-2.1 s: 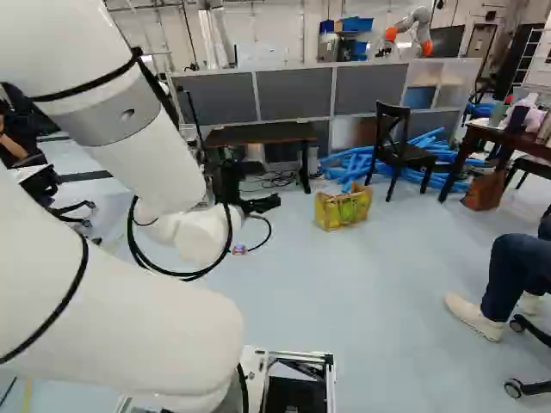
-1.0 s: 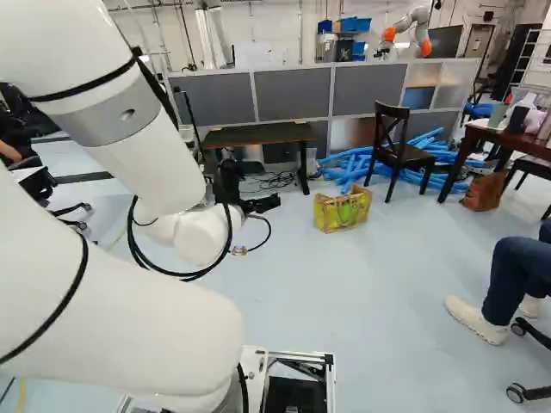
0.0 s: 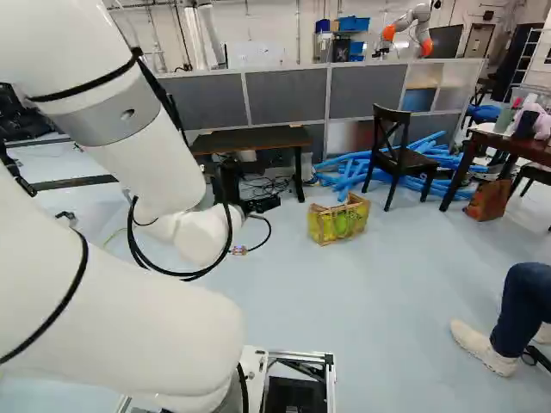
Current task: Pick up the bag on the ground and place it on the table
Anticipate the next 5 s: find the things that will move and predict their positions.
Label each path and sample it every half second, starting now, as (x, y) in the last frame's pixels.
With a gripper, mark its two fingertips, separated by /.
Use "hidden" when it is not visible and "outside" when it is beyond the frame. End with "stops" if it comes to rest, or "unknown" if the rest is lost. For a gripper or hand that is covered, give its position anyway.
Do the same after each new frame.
yellow and green patterned tote bag: (338, 220) (328, 227) (307, 234) (288, 244) (279, 259) (270, 273) (265, 286) (264, 291) stops
robot's right gripper: (237, 196)/(275, 196) (237, 196)/(275, 196) (237, 196)/(275, 196) (237, 196)/(275, 196) (237, 196)/(275, 196) (237, 196)/(275, 196) (237, 196)/(275, 196) (240, 191)/(277, 191) (245, 195)/(279, 196) (249, 204)/(281, 205) (251, 213)/(281, 213)

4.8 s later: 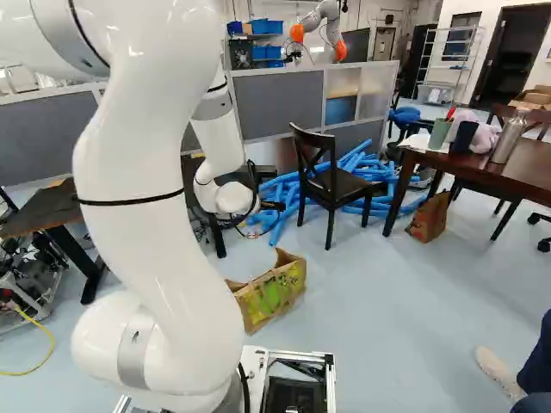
robot's right gripper: (250, 209)/(281, 210) (251, 218)/(281, 219) (252, 227)/(280, 227) (252, 233)/(280, 234) (252, 238)/(279, 240) (252, 243)/(277, 246) (251, 248)/(275, 253) (252, 254)/(274, 262) (255, 256)/(273, 270) (256, 261)/(272, 276) (255, 270)/(271, 285)

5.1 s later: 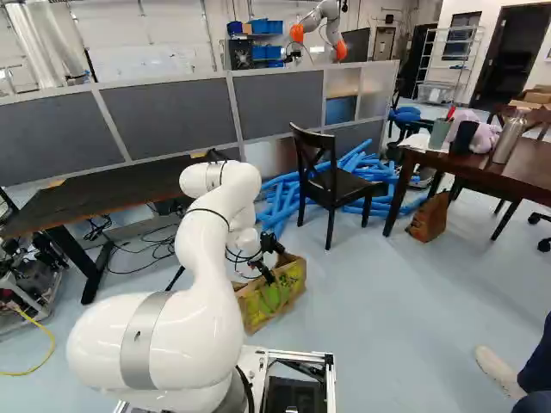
yellow and green patterned tote bag: (264, 291) (264, 291) (264, 291) (264, 291) (263, 288) (262, 284) (261, 280) (260, 275) (259, 271) (256, 268) (253, 263)
robot's right gripper: (255, 271)/(272, 286) (256, 275)/(272, 291) (259, 280)/(271, 292) (265, 287)/(265, 288) (264, 285)/(265, 285) (263, 280)/(264, 281) (262, 276)/(263, 276) (261, 272)/(262, 272) (260, 267)/(261, 267) (257, 262)/(258, 263) (254, 258)/(255, 259)

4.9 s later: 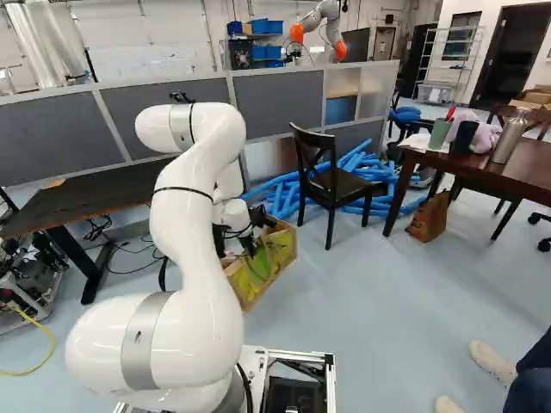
yellow and green patterned tote bag: (254, 264) (251, 260) (248, 262) (243, 265) (241, 262) (239, 257) (236, 251) (233, 246) (228, 240) (222, 233) (217, 226)
robot's right gripper: (255, 259)/(255, 260) (251, 254)/(252, 255) (247, 261)/(247, 262) (241, 269)/(242, 269) (238, 266)/(239, 266) (237, 258)/(238, 259) (234, 254)/(235, 254) (232, 248)/(232, 249) (229, 243)/(230, 244) (226, 236)/(227, 237) (225, 226)/(226, 227)

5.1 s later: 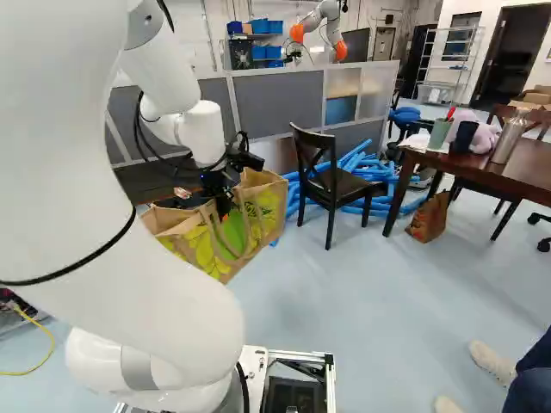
yellow and green patterned tote bag: (216, 225) (211, 219) (212, 214) (210, 210) (208, 207) (207, 206) stops
robot's right gripper: (225, 225)/(225, 225) (222, 219)/(223, 219) (226, 213)/(227, 213) (229, 204)/(230, 205) (226, 198)/(227, 199) stops

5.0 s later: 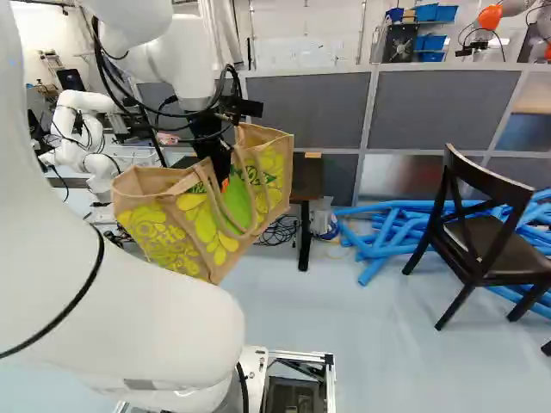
yellow and green patterned tote bag: (205, 204) (205, 204) (204, 204) (205, 204) (205, 204) (205, 204) (205, 203) (210, 199) (218, 192) (226, 185) (230, 183)
robot's right gripper: (225, 195)/(226, 195) (225, 195)/(226, 195) (225, 195)/(226, 195) (225, 195)/(226, 195) (225, 195)/(226, 195) (225, 195)/(226, 195) (225, 195)/(226, 195) (227, 191)/(229, 192) (234, 184)/(235, 184) (239, 177)/(240, 177) (244, 178)/(245, 178)

